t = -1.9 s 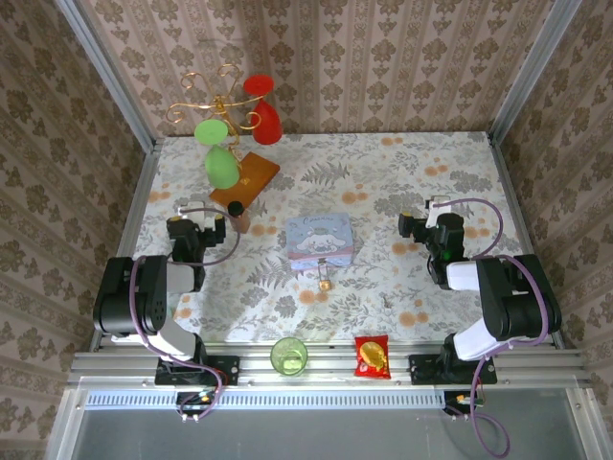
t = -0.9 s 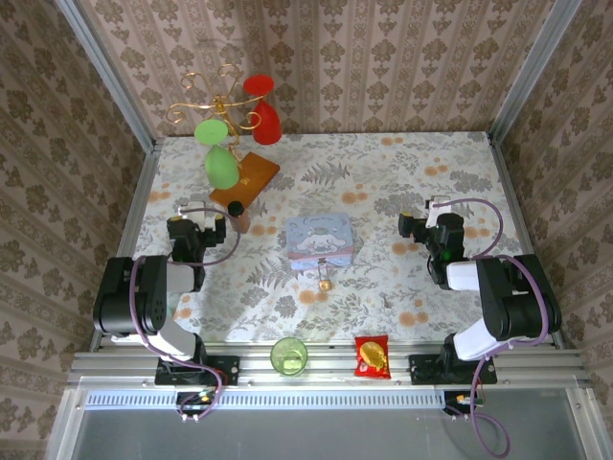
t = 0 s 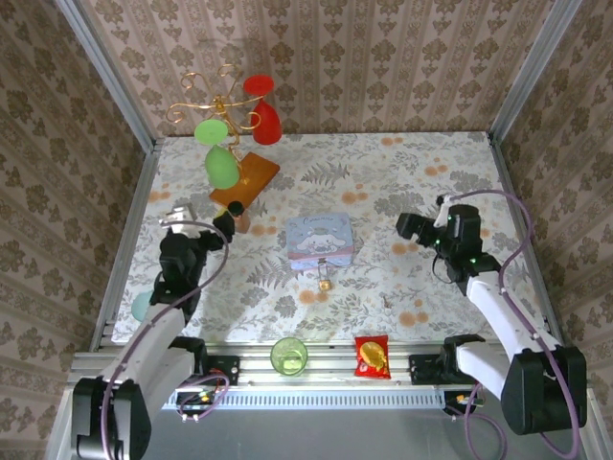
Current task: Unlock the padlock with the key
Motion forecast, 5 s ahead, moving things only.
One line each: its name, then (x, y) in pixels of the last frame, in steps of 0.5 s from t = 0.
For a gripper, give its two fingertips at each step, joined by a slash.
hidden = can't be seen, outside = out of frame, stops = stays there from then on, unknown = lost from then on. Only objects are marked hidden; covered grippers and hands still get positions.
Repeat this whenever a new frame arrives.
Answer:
small silver key: (386, 302) hidden hidden hidden hidden hidden (368, 279) (348, 256) (331, 241) (337, 247) hidden
robot's left gripper: (191, 217)/(223, 210) (258, 248)/(285, 251) (279, 254)/(306, 259) (282, 253)/(308, 257) (283, 252)/(309, 256) (283, 252)/(310, 256) (311, 251)/(334, 258) (316, 243)/(327, 236) (318, 234)/(327, 233) (332, 249)/(343, 265) (338, 262)/(344, 274)
robot's right gripper: (402, 217)/(430, 223) (382, 283)/(405, 287) (389, 307)/(401, 307) (384, 303)/(394, 302) (387, 303)/(393, 302) (387, 298)/(388, 298) (375, 276)/(376, 276) (347, 244)/(348, 244) (335, 240)/(335, 240) (342, 246)/(343, 246) (339, 248)/(339, 249)

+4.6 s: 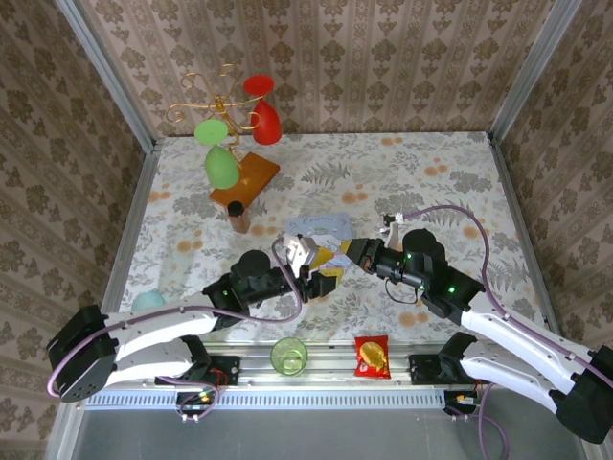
small silver key: (338, 248) hidden hidden (334, 254) hidden hidden hidden (329, 234) (330, 229) (338, 247) (340, 249)
robot's left gripper: (333, 255)/(342, 270) (340, 258)/(346, 269) (343, 254)/(345, 256) (330, 248)/(334, 253) (323, 246)/(333, 242) (333, 245)/(331, 228) (328, 237)/(324, 229) (326, 235)/(326, 235) (327, 229)/(327, 229) (335, 243)/(335, 244) (337, 245)/(338, 245)
robot's right gripper: (342, 246)/(342, 247) (338, 249)/(339, 249) (339, 249)/(339, 249) (347, 250)/(347, 250) (344, 246)/(345, 246) (329, 248)/(329, 247) (332, 251)/(333, 251) (336, 253)/(337, 252) (353, 253)/(360, 240) (340, 267)/(339, 254) (333, 266)/(333, 258)

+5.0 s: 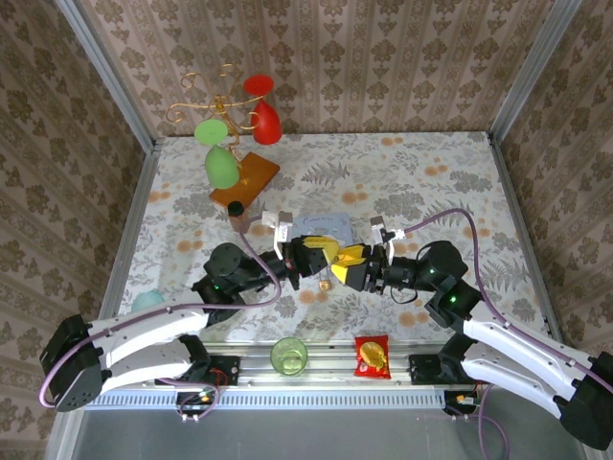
small silver key: (340, 249) hidden hidden hidden (332, 261) (344, 263) (354, 269) (356, 270) (338, 268) hidden hidden
robot's left gripper: (337, 245)/(338, 245) (336, 247)/(336, 247) (337, 245)/(337, 245) (336, 243)/(336, 244) (331, 236)/(334, 248) (304, 235)/(325, 240) (299, 268)/(319, 270) (300, 262)/(315, 260) (318, 253)/(328, 247) (318, 258)/(326, 250) (323, 258)/(327, 252)
robot's right gripper: (333, 266)/(333, 258) (333, 258)/(333, 258) (334, 258)/(334, 257) (331, 262)/(331, 259) (335, 261)/(335, 261) (348, 262)/(348, 262) (360, 273)/(360, 273) (362, 274)/(362, 274) (344, 270)/(344, 270) (336, 263)/(336, 263) (323, 268)/(324, 268)

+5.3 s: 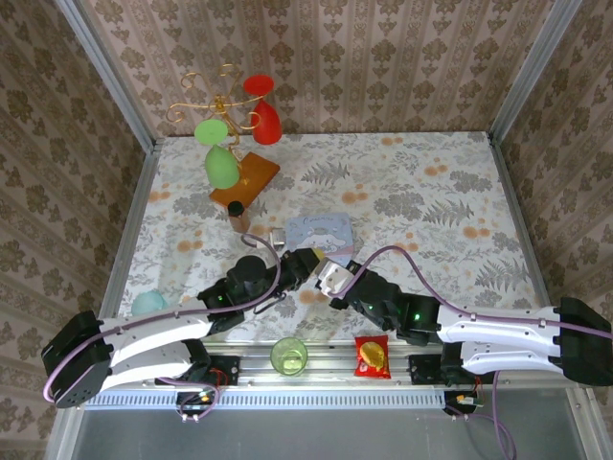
small silver key: hidden hidden (318, 250) (320, 254) (318, 253) (317, 252) (333, 259) (349, 266) (360, 271) (362, 274) (362, 282)
robot's left gripper: (321, 256)/(323, 253) (320, 254)/(320, 254) (315, 242)/(315, 242) (318, 239)/(318, 239) (319, 238)/(319, 238) (319, 238)/(319, 238) (301, 241)/(316, 244) (311, 277)/(333, 276) (319, 279)/(339, 279) (326, 276)/(337, 276) (331, 275)/(334, 275)
robot's right gripper: (321, 266)/(321, 265) (316, 279)/(332, 255) (321, 269)/(328, 254) (318, 262)/(319, 255) (317, 255)/(317, 251) (318, 251)/(318, 251) (345, 251)/(345, 251) (363, 264)/(364, 264) (367, 270)/(367, 270) (367, 271)/(368, 271) (370, 288)/(371, 288)

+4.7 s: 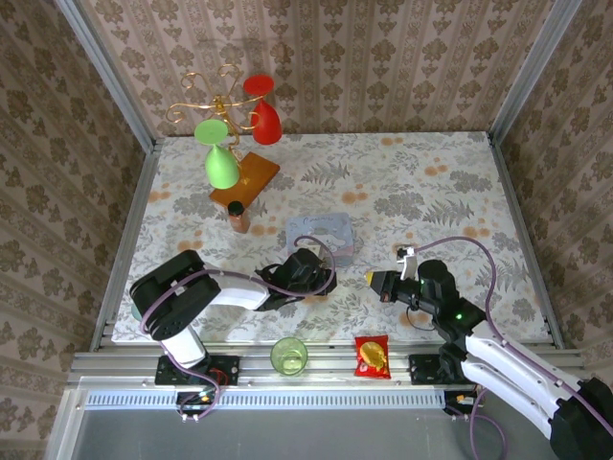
small silver key: (362, 276) (362, 286) (354, 282) (345, 279) (341, 275) (337, 271) (338, 273) (337, 272) (338, 268) (340, 263) (341, 259)
brass padlock: hidden hidden hidden (331, 264) (330, 262) (329, 259) (329, 260) (329, 259) (329, 256) (329, 253) (329, 250)
robot's left gripper: (327, 277)/(334, 277) (330, 275)/(333, 275) (331, 270)/(333, 269) (333, 261)/(335, 259) (333, 259)/(334, 258) (330, 258)/(332, 256) (330, 257)/(331, 255) (330, 258)/(331, 256) (329, 252)/(330, 251) (329, 248)/(330, 247) (331, 248)/(332, 246)
robot's right gripper: (368, 274)/(369, 274) (369, 285)/(369, 285) (359, 284)/(359, 285) (351, 277)/(351, 277) (344, 276)/(344, 277) (342, 272)/(342, 272) (343, 274)/(343, 274) (343, 273)/(343, 273) (343, 267)/(343, 267) (344, 262)/(344, 262) (346, 258)/(346, 258)

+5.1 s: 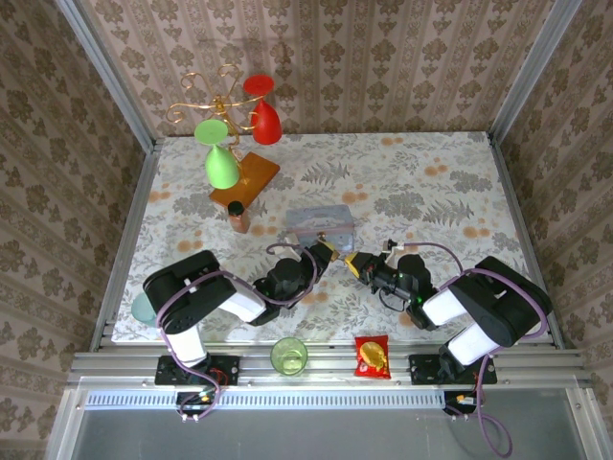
small silver key: (341, 259) (340, 260) (337, 264) (342, 265) (348, 266) (350, 268) (351, 271) (351, 273) (348, 272) (348, 280) hidden
brass padlock: (329, 250) (329, 251) (328, 252) (332, 255) (336, 257) (339, 260) (340, 262) (342, 264) (341, 265) (340, 272) hidden
light blue cartoon tin box: (321, 230) (321, 229) (319, 227) (322, 228) (325, 230) (327, 232) (330, 234) (332, 236) stops
robot's left gripper: (332, 247)/(333, 246) (331, 249)/(332, 247) (328, 250)/(329, 249) (333, 253)/(334, 252) (340, 255)/(341, 254) (341, 256)/(342, 255) (346, 258)/(346, 257) (345, 261)/(346, 260) (343, 265)/(344, 263) (340, 270)/(341, 269) (341, 271)/(341, 269)
robot's right gripper: (346, 258)/(346, 258) (346, 259)/(346, 260) (341, 265)/(341, 266) (345, 267)/(345, 267) (354, 264)/(354, 265) (350, 265)/(350, 265) (355, 269)/(358, 271) (354, 276)/(354, 276) (354, 266)/(359, 268) (349, 288)/(360, 284) (342, 287)/(352, 279)

